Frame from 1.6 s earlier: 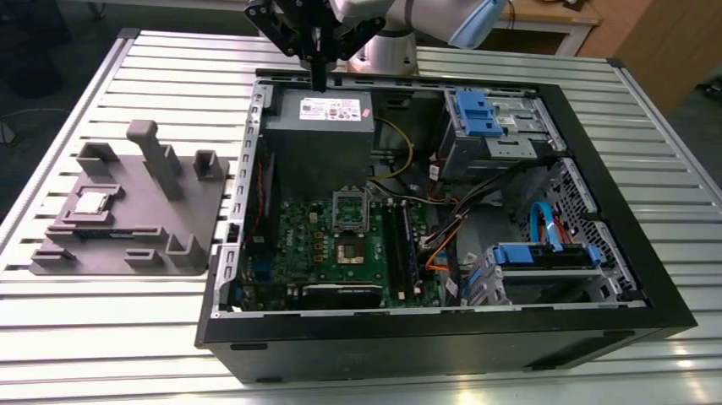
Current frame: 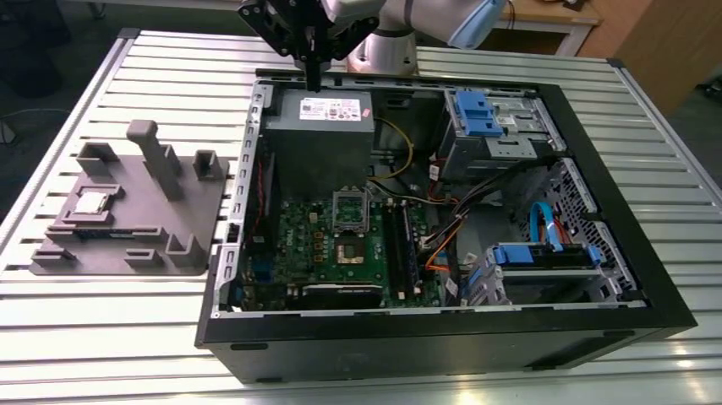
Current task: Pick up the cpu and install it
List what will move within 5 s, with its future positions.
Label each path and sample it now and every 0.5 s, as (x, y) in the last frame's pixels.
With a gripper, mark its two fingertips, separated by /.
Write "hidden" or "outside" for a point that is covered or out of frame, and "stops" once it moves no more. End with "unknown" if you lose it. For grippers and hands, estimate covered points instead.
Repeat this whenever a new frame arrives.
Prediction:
gripper: (316, 89)/(316, 89) (315, 89)/(315, 89) (311, 89)/(311, 89) (304, 89)/(304, 89) (303, 89)/(303, 89) (302, 89)/(301, 89) (300, 89)/(300, 89) stops

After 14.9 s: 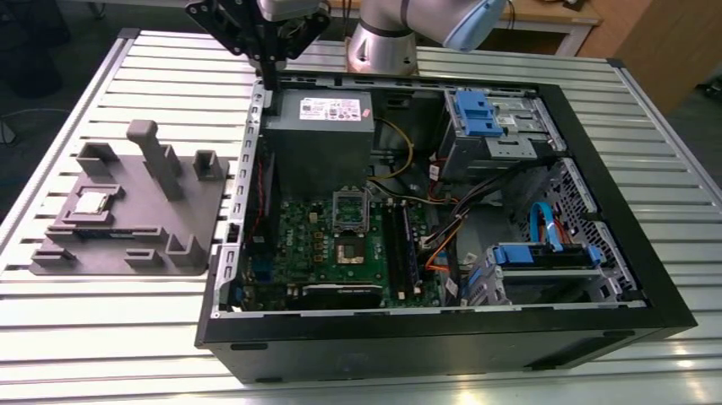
gripper: (275, 89)/(275, 89) (267, 89)/(267, 89) (265, 89)/(265, 89) (264, 89)/(264, 89) (263, 89)/(262, 89) (260, 89)/(260, 89) (259, 89)/(259, 89) stops

